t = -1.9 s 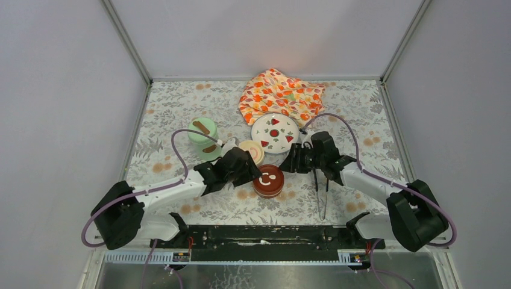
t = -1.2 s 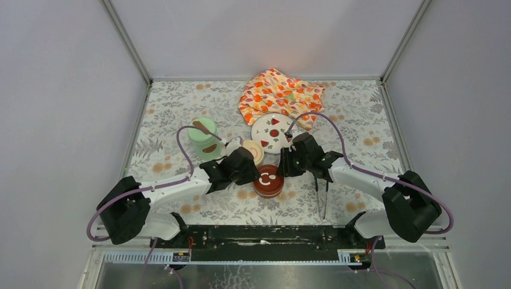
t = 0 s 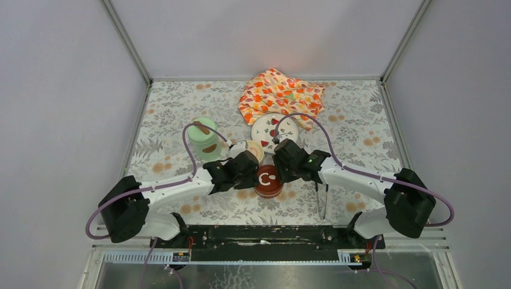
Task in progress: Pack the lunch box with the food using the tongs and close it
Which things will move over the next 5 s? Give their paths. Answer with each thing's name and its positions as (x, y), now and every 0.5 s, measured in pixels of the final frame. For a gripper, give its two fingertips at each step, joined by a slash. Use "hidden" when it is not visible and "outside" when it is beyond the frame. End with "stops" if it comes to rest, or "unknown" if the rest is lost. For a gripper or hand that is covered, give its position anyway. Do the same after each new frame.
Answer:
robot's left gripper: (248, 183)/(258, 182) (242, 178)/(254, 177) (245, 182)/(256, 181) (253, 179)/(257, 179) (256, 172)/(258, 172) (246, 171)/(258, 171) (235, 183)/(249, 180) (235, 182)/(249, 178) (234, 183)/(248, 178) (240, 185)/(253, 180) (245, 186)/(257, 182)
robot's right gripper: (278, 178)/(284, 176) (280, 173)/(287, 170) (274, 167)/(280, 164) (276, 169)/(279, 168) (283, 177)/(285, 176) (282, 181)/(288, 179) (271, 184)/(275, 182) (263, 184)/(264, 183) (257, 186)/(257, 186) (264, 179)/(264, 179) (278, 175)/(278, 175)

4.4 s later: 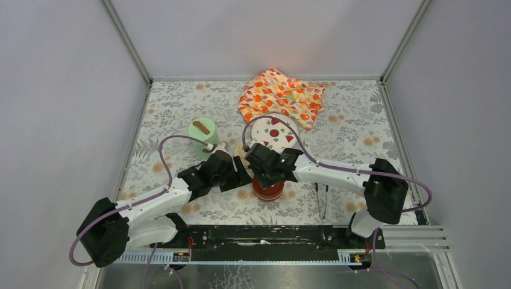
robot's right gripper: (263, 182)/(263, 182) (277, 173)/(277, 173) (278, 175)/(278, 175) (273, 177)/(273, 177) (274, 188)/(274, 188) (266, 176)/(266, 176) (254, 178)/(254, 178) (261, 172)/(261, 172) (276, 174)/(276, 174) (272, 178)/(272, 178) (263, 187)/(263, 187)

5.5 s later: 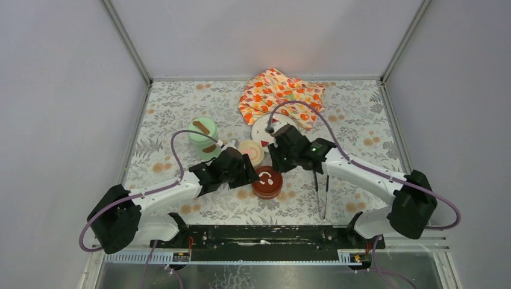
robot's left gripper: (247, 181)/(259, 178) (251, 180)/(260, 178) (254, 174)/(258, 173) (250, 170)/(259, 169) (245, 182)/(256, 180) (252, 182)/(255, 182) (256, 174)/(259, 174) (247, 173)/(259, 173) (248, 189)/(258, 188) (257, 180)/(260, 180) (256, 174)/(262, 175)
robot's right gripper: (273, 168)/(278, 166) (275, 169)/(280, 167) (279, 174)/(280, 174) (279, 188)/(283, 187) (274, 171)/(279, 169) (273, 174)/(275, 173) (281, 185)/(283, 184) (283, 177)/(288, 175) (274, 175)/(277, 173) (283, 181)/(284, 180) (283, 189)/(286, 189)

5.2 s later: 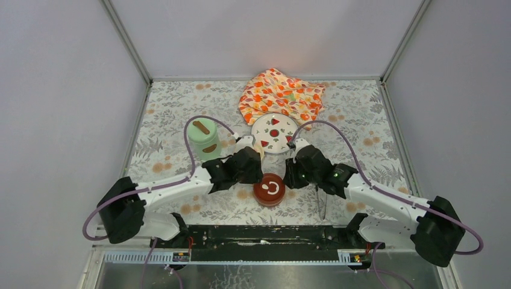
robot's left gripper: (252, 174)/(262, 175) (248, 189)/(259, 188) (257, 186)/(259, 185) (262, 177)/(265, 178) (252, 178)/(266, 179) (243, 193)/(263, 197) (251, 190)/(266, 205) (257, 188)/(271, 206) (255, 189)/(270, 205) (256, 187)/(272, 202) (256, 184)/(273, 198)
robot's right gripper: (283, 181)/(287, 180) (271, 172)/(275, 169) (278, 176)/(279, 175) (287, 188)/(289, 187) (280, 178)/(285, 175) (276, 179)/(283, 175) (278, 180)/(283, 178) (282, 176)/(283, 176) (283, 177)/(284, 176) (279, 174)/(283, 172) (278, 172)/(281, 171)

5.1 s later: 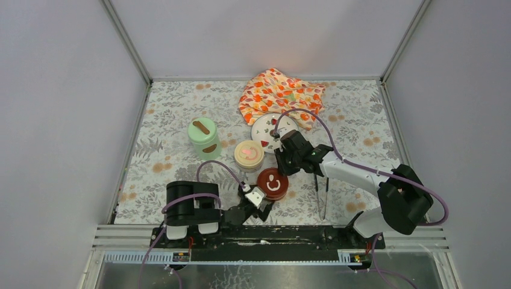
round container with red lid: (272, 184) (273, 182) (277, 182) (279, 179) (280, 177) (281, 175) (287, 170) (294, 167) stops
round container with cream lid: (249, 155) (249, 155) (249, 155) (249, 155) (249, 155) (249, 155) (249, 155) (250, 154) (254, 160) (257, 169) (257, 169)
robot's left gripper: (256, 184)/(273, 198) (258, 183)/(275, 196) (259, 184)/(275, 196) (259, 183)/(276, 194) (253, 178)/(271, 189) (219, 167)/(237, 163) (218, 164)/(236, 157) (230, 161)/(240, 156) (242, 160)/(246, 159) (232, 173)/(248, 171) (235, 180)/(253, 186)
robot's right gripper: (278, 172)/(281, 171) (281, 171)/(284, 170) (289, 181)/(291, 181) (293, 185)/(300, 183) (280, 174)/(292, 169) (266, 180)/(281, 170) (275, 170)/(292, 161) (277, 167)/(295, 159) (273, 163)/(290, 156) (264, 158)/(277, 153) (259, 156)/(268, 151)

